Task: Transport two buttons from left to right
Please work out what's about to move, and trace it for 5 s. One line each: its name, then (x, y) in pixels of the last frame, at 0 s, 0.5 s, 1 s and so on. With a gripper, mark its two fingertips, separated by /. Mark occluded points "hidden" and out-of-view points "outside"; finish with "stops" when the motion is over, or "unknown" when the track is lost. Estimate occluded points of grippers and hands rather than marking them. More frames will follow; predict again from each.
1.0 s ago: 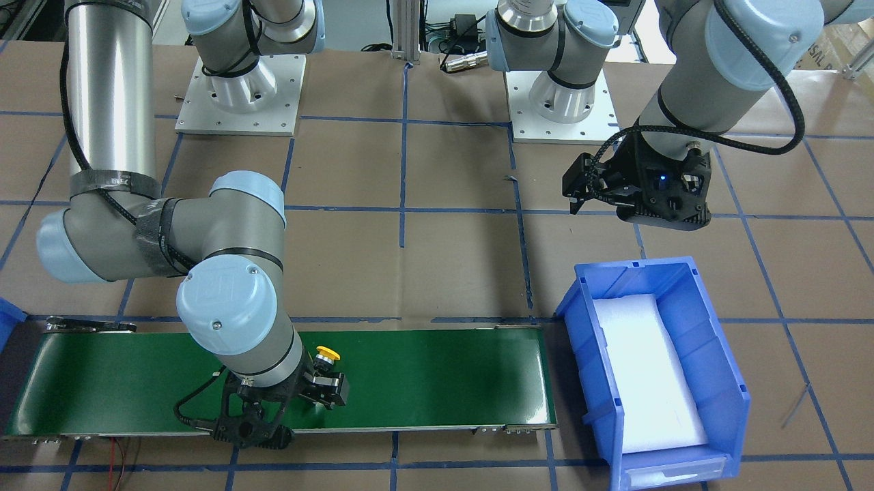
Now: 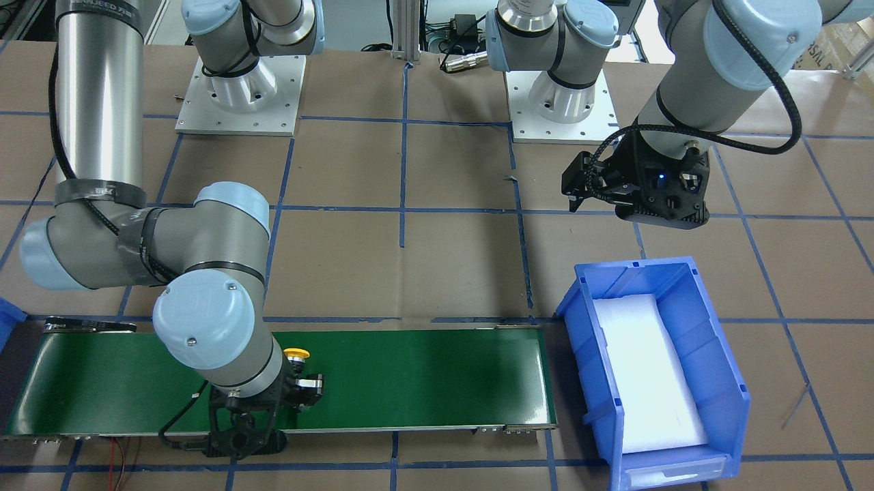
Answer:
yellow-capped push button: (295, 366) (181, 343) (68, 321) hidden hidden hidden hidden hidden hidden hidden hidden
robot's right gripper: (300, 404)/(278, 405) (220, 390)/(196, 394) (91, 363)/(64, 369) outside outside outside outside outside outside outside outside

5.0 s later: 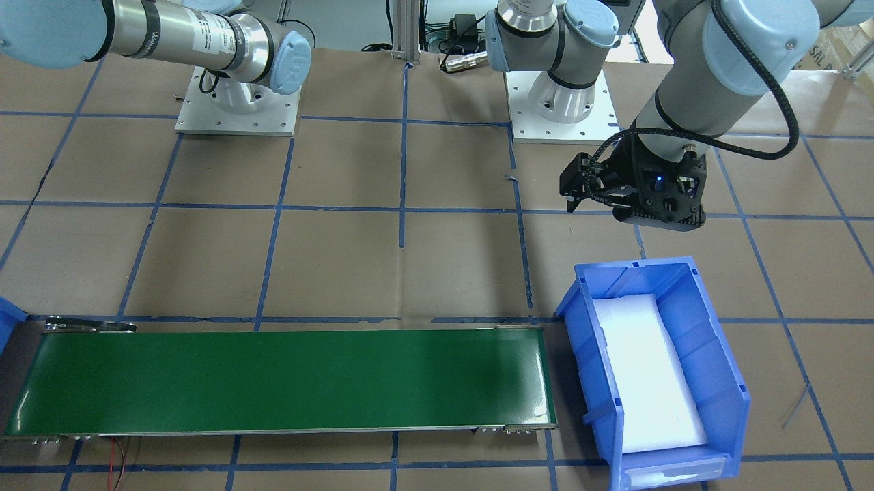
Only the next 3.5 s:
robot's right gripper: outside outside outside outside (59, 424)/outside (207, 367)/(128, 367) (247, 267)/(171, 270) (245, 207)/(170, 209)

